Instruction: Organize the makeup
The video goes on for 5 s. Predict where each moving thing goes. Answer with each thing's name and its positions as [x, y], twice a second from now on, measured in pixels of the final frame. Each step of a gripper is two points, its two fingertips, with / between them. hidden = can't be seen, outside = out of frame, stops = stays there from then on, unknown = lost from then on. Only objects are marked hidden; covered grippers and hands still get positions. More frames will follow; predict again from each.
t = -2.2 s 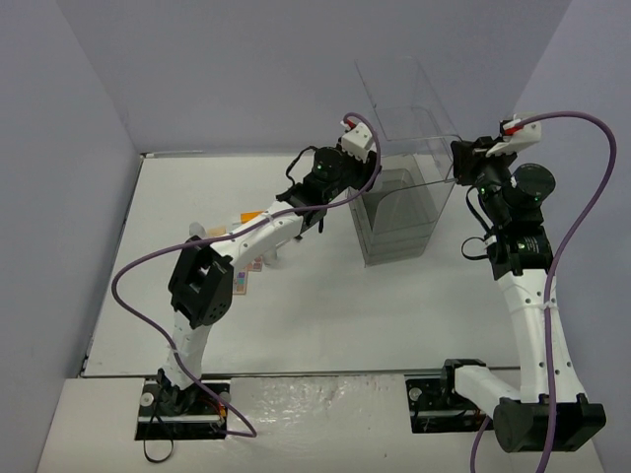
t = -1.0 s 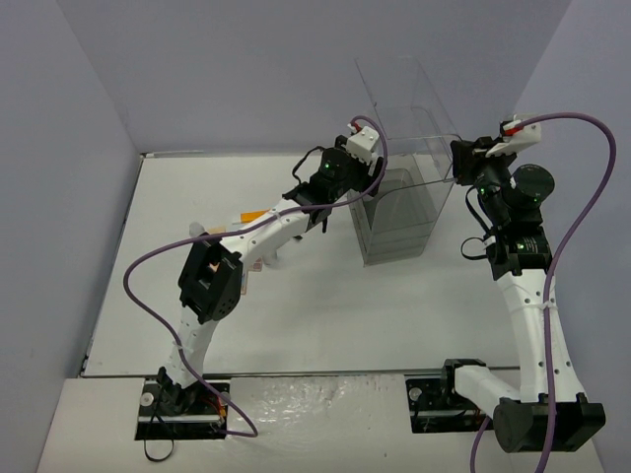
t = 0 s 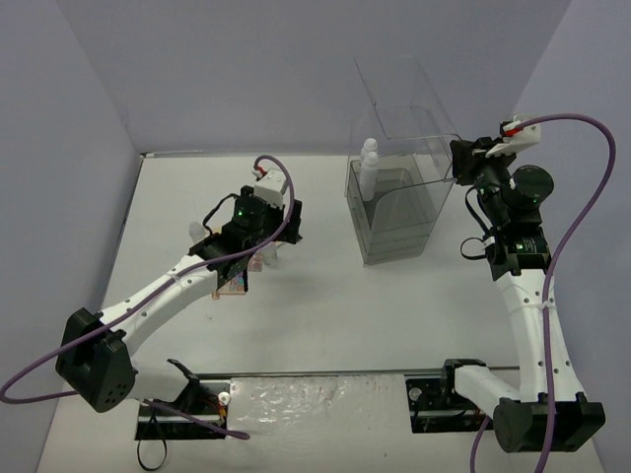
small translucent bottle: [270, 254] [270, 254] hidden hidden [318, 201] [361, 190] [372, 194] stops
robot's left gripper: [272, 210]/[299, 219] [258, 234]/[284, 239] [260, 245]/[280, 248] [267, 247]/[277, 248] [316, 182]/[326, 187] [355, 188]/[364, 194] [369, 189]/[377, 196] [369, 193]/[377, 200] [367, 194]/[375, 201] [366, 190]/[377, 199] [348, 198]/[364, 209]

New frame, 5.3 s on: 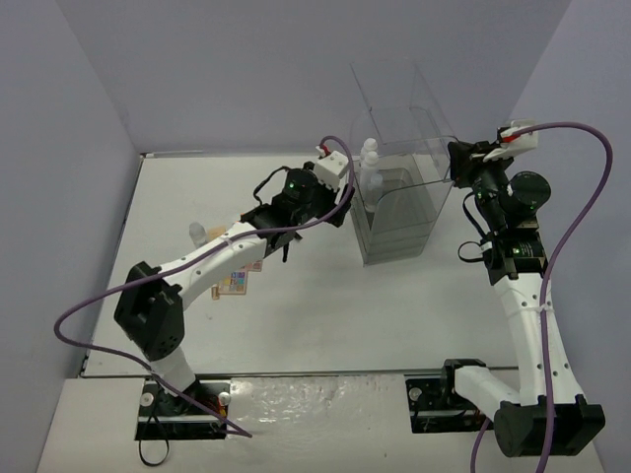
small translucent bottle: [200, 237] hidden hidden hidden hidden [230, 201] [285, 200] [344, 202] [366, 199] [374, 200] [377, 202]
robot's left gripper: [328, 191]/[348, 203] [202, 211]/[229, 207] [179, 240]/[203, 230] [188, 238]/[208, 231] [194, 237]/[205, 233] [200, 219]/[211, 217] [290, 193]/[300, 198] [351, 194]/[360, 201] [362, 191]/[370, 198] [377, 195]/[384, 203] [376, 195]/[384, 203]

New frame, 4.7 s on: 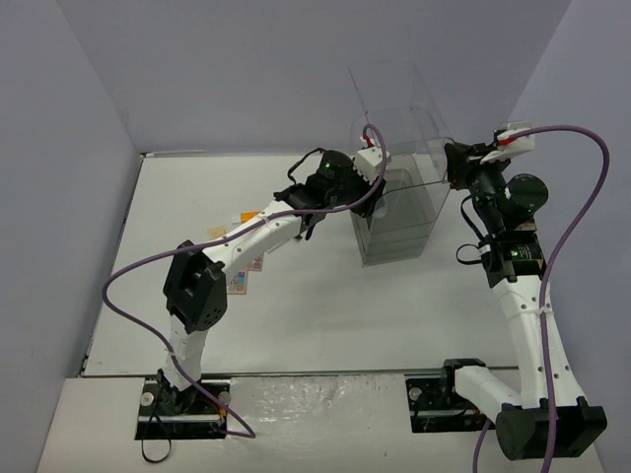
clear organizer lid: [400, 110] [400, 110] [399, 111] [398, 113] [396, 114] [395, 114] [394, 114] [393, 163] stops
robot's left gripper: [376, 195]/[384, 203] [376, 196]/[384, 203] [374, 200]/[382, 208] [374, 207]/[381, 215] [359, 206]/[376, 223] [345, 200]/[367, 220] [306, 210]/[333, 226] [299, 197]/[328, 208] [311, 197]/[339, 205] [313, 207]/[333, 201] [342, 218]/[348, 213]
robot's right gripper: [447, 146]/[449, 146] [447, 146]/[449, 146] [447, 146]/[449, 146] [445, 147]/[447, 146] [445, 147]/[446, 146] [444, 147]/[445, 146] [444, 147]/[445, 147] [423, 178]/[428, 177] [421, 187]/[427, 186] [415, 183]/[440, 178] [414, 181]/[444, 174]

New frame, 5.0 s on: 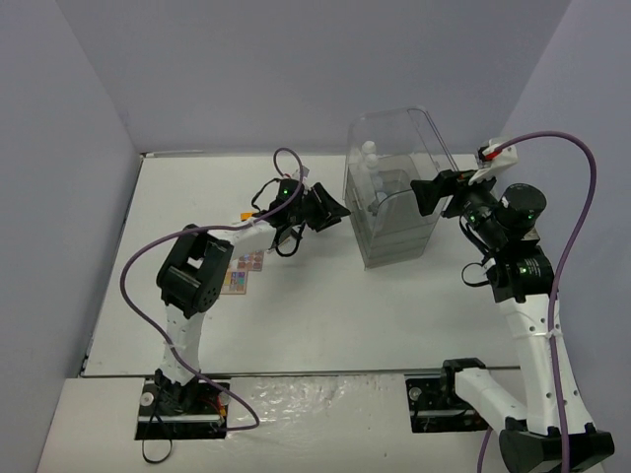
robot's left gripper: [342, 218]/[348, 213] [351, 208]/[355, 204] [352, 213]/[356, 208] [357, 205]/[359, 203] [357, 207]/[359, 205] [355, 212]/[357, 209] [355, 212]/[357, 209] [356, 211]/[358, 208] stops
robot's right gripper: [414, 181]/[444, 174] [413, 182]/[447, 174] [413, 180]/[449, 171] [410, 178]/[446, 169] [410, 170]/[446, 162] [433, 139]/[467, 142] [425, 149]/[449, 153] [421, 150]/[444, 153] stops

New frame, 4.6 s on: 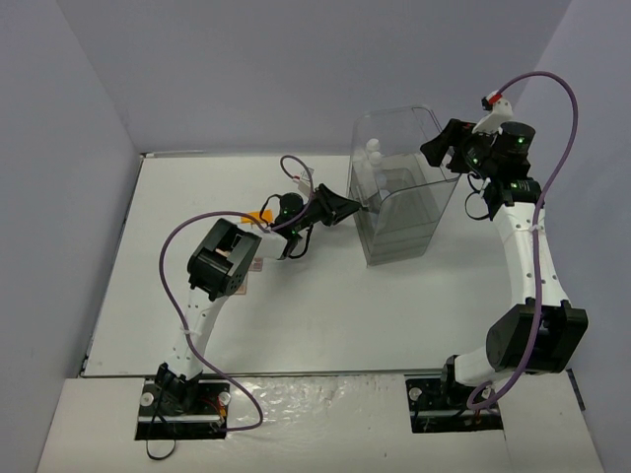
clear organizer drawer: [389, 211] [389, 211] [380, 213] [363, 218] [356, 222] stops
robot's left gripper: [359, 208]/[360, 206] [360, 207]/[360, 207] [351, 211]/[351, 211] [335, 219]/[335, 219] [328, 224]/[328, 224] [324, 224]/[324, 224] [325, 221]/[325, 221] [321, 221]/[321, 221] [314, 231]/[324, 224] [279, 218]/[300, 213] [205, 238]/[232, 231]

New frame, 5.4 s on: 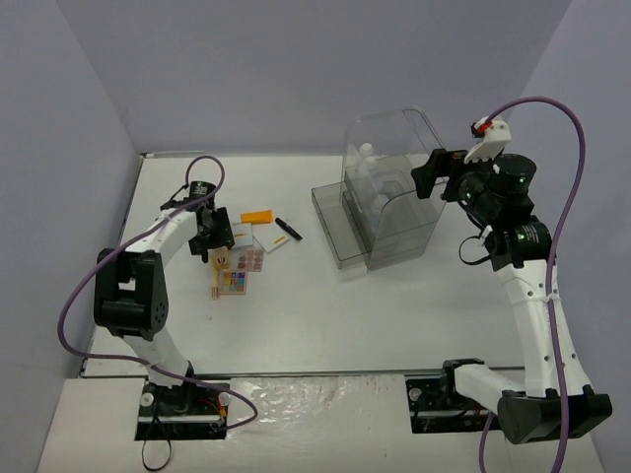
wide beige tube: [219, 247] [220, 247] [228, 230] [293, 197] [327, 204] [339, 220] stops
slim beige tube with gold cap: [215, 280] [214, 277] [213, 277] [214, 279] hidden hidden [214, 279] [214, 279] [214, 279] [215, 269] [259, 223]
robot's left gripper: [210, 251]/[227, 247] [216, 254]/[228, 250] [220, 252]/[226, 250] [297, 208]/[303, 206] [330, 213]/[336, 211] [333, 215]/[353, 206] [257, 215]/[279, 208] [201, 271]/[219, 264] [209, 272]/[217, 269] [215, 260]/[216, 260] [287, 201]/[288, 201]
robot's right gripper: [414, 171]/[450, 167] [414, 174]/[451, 169] [413, 175]/[450, 170] [413, 175]/[450, 170] [414, 175]/[452, 170] [414, 176]/[452, 170] [412, 176]/[450, 170] [410, 180]/[448, 174] stops

